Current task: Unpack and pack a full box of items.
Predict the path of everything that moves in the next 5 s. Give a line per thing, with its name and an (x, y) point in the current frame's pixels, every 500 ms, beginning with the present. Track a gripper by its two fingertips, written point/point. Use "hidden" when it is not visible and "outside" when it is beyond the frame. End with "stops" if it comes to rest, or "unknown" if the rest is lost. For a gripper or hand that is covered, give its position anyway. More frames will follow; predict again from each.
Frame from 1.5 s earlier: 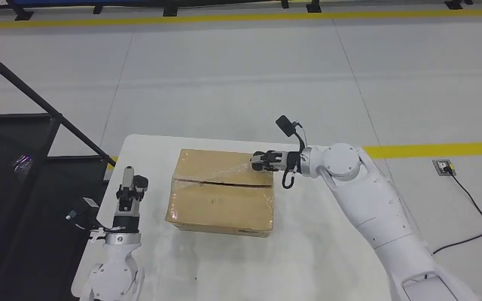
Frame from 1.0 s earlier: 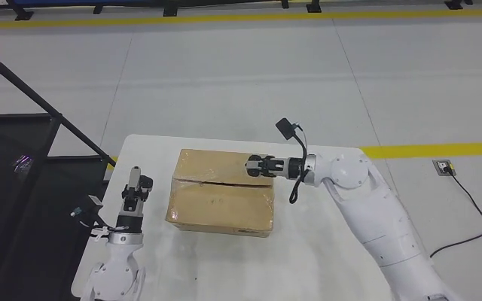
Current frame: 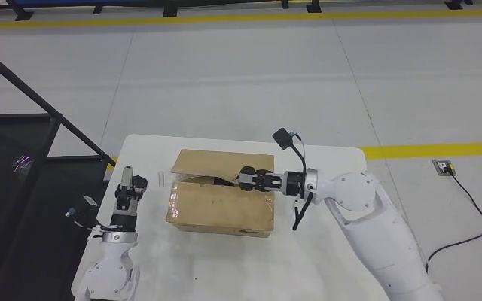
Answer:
brown cardboard box: (221, 193) (221, 193) (221, 193) (221, 193) (221, 193) (221, 193) (223, 199) (225, 204) (225, 207) stops
clear tape strip: (201, 178) (202, 175) (203, 173) (201, 173) (199, 174) (200, 175) (194, 175) (194, 175) (194, 166) stops
robot's left gripper: (138, 178)/(127, 168) (148, 182)/(144, 171) (159, 176)/(164, 171) (157, 175)/(161, 171) (151, 177)/(153, 173) (153, 176)/(153, 176) (143, 174)/(143, 173) (141, 173)/(141, 173) (139, 173)/(138, 173) (134, 173)/(134, 173) (129, 171)/(129, 171)
robot's right gripper: (237, 177)/(237, 177) (238, 167)/(238, 167) (241, 167)/(241, 167) (240, 167)/(240, 167) (238, 168)/(239, 168) (238, 168)/(238, 168) (242, 170)/(242, 170) (244, 169)/(244, 169) (239, 143)/(239, 143) (240, 123)/(240, 123) (242, 120)/(242, 120)

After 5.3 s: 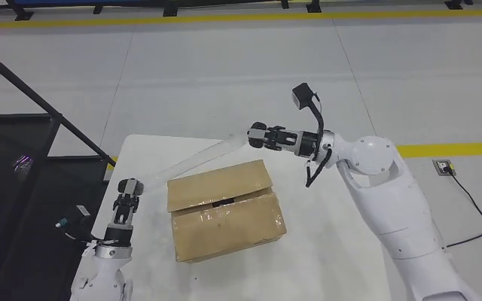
clear tape strip: (193, 162) (205, 192) (211, 195) (217, 199) (221, 202) stops
robot's left gripper: (133, 177)/(133, 177) (142, 194)/(142, 194) (153, 201)/(153, 201) (155, 206)/(155, 206) (159, 206)/(159, 206) (158, 206)/(158, 206) (156, 204)/(156, 204) (183, 210)/(191, 212) (172, 210)/(183, 212) (169, 207)/(175, 211) (177, 199)/(184, 197)
robot's right gripper: (247, 132)/(247, 132) (264, 177)/(264, 177) (273, 184)/(273, 184) (273, 183)/(273, 184) (279, 188)/(280, 188) (277, 189)/(277, 189) (268, 188)/(268, 188) stops

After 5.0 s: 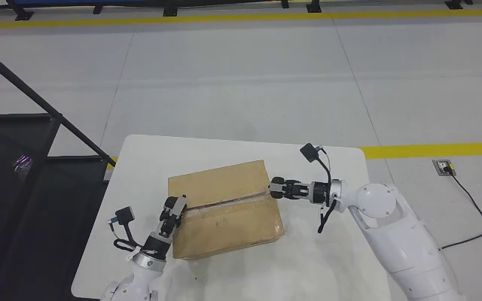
robot's left gripper: (177, 199)/(184, 197) (177, 199)/(184, 195) (176, 201)/(182, 196) (174, 202)/(176, 199) (164, 205)/(162, 200) (151, 207)/(147, 202) (154, 212)/(152, 204) (162, 212)/(159, 205) (166, 213)/(162, 207) (158, 211)/(152, 204) (161, 209)/(156, 202)
robot's right gripper: (268, 186)/(268, 186) (268, 188)/(268, 188) (269, 188)/(281, 188) (267, 185)/(277, 182) (245, 196)/(245, 196) (244, 195)/(244, 195) (232, 201)/(233, 201) (211, 205)/(211, 205) (194, 214)/(194, 214) (203, 208)/(203, 208) (233, 202)/(233, 202)

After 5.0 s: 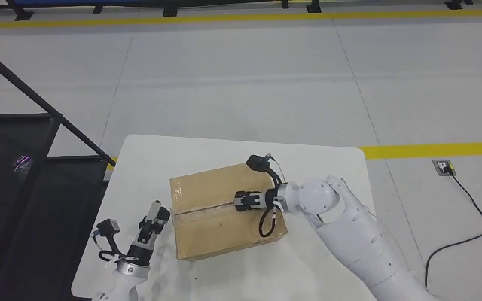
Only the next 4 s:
brown cardboard box: (227, 210) (227, 210) (227, 210) (233, 209) (237, 208) (233, 208) stops
clear tape strip: (224, 207) (224, 207) (225, 207) (231, 207) (236, 206) (232, 205) stops
robot's left gripper: (161, 209)/(156, 202) (162, 209)/(157, 202) (166, 209)/(162, 203) (175, 209)/(171, 203) (161, 208)/(152, 201) (142, 211)/(128, 203) (142, 211)/(129, 203) (137, 206)/(121, 200) (130, 197)/(112, 190)
robot's right gripper: (233, 202)/(233, 202) (268, 191)/(268, 191) (270, 185)/(270, 185) (240, 198)/(240, 198) (208, 208)/(208, 208) (185, 219)/(185, 219) (174, 223)/(174, 222) (189, 185)/(189, 185) (258, 169)/(259, 168)

